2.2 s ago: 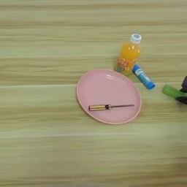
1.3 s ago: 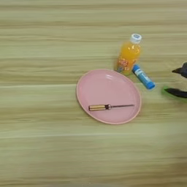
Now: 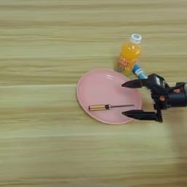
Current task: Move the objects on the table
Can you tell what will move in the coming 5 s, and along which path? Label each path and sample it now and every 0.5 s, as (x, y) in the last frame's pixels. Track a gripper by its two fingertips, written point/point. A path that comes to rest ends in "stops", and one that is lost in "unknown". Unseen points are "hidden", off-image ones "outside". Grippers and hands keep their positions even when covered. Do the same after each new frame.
screwdriver with yellow handle: (111, 107) (111, 107) (111, 107) (111, 108) (112, 104) (112, 96) (112, 89) (131, 61) (160, 28) (179, 30) (178, 52)
pink plate: (109, 97) (109, 97) (110, 97) (112, 98) (114, 98) (115, 98) (116, 98) stops
black robot gripper: (122, 113)/(121, 86) (110, 115)/(112, 89) (101, 116)/(104, 93) (100, 113)/(101, 98) (100, 107)/(100, 95) (99, 98)/(100, 88) (98, 88)/(100, 80) (118, 57)/(122, 50) (149, 19)/(157, 14) (167, 20)/(175, 16) (166, 44)/(173, 40)

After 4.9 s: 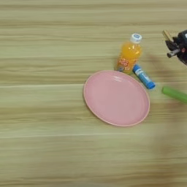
screwdriver with yellow handle: (177, 49) (177, 61) (169, 71) (167, 82) stops
black robot gripper: (165, 41)/(173, 37) (165, 54)/(171, 50) (157, 65)/(163, 61) (154, 77)/(159, 73) (153, 78)/(160, 71) (150, 75)/(164, 64) (148, 59)/(170, 46) (150, 28)/(177, 18) (152, 7)/(179, 0) (149, 8)/(172, 2) (130, 42)/(143, 16)

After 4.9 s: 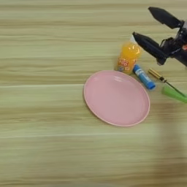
pink plate: (117, 98) (117, 98) (117, 98) (117, 98) (118, 100) (120, 102) (115, 112) (105, 126) (98, 139) (97, 146) (98, 149)
black robot gripper: (133, 33)/(148, 8) (117, 78)/(122, 47) (114, 90)/(117, 59) (111, 102)/(113, 71) (108, 111)/(109, 81) (105, 119)/(105, 89) (103, 134)/(99, 103) (96, 152)/(88, 118) (85, 166)/(76, 129) (79, 165)/(71, 127) (77, 155)/(72, 117)

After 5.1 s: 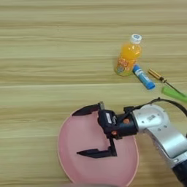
orange juice bottle: (129, 56) (129, 56) (129, 56) (129, 56) (129, 56) (129, 56) (129, 55) (130, 55) (131, 55) (133, 46) (132, 30)
black robot gripper: (77, 153)/(72, 115) (80, 108)/(83, 74) (93, 49)/(106, 24) (112, 22)/(134, 9) (123, 11)/(151, 5) (122, 23)/(149, 18) (120, 31)/(145, 28) (121, 36)/(144, 32) (121, 42)/(143, 36) (121, 36)/(143, 31) (119, 20)/(140, 13)

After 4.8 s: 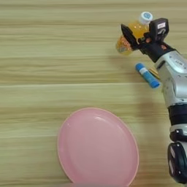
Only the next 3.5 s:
orange juice bottle: (134, 34) (130, 24) (122, 30) (120, 60) (115, 89) (109, 117) (104, 139) (103, 140)
black robot gripper: (122, 24)/(143, 18) (116, 15)/(135, 6) (107, 26)/(122, 9) (105, 63)/(112, 38) (102, 96)/(103, 67) (97, 127)/(94, 97) (94, 152)/(87, 121) (94, 157)/(87, 122)

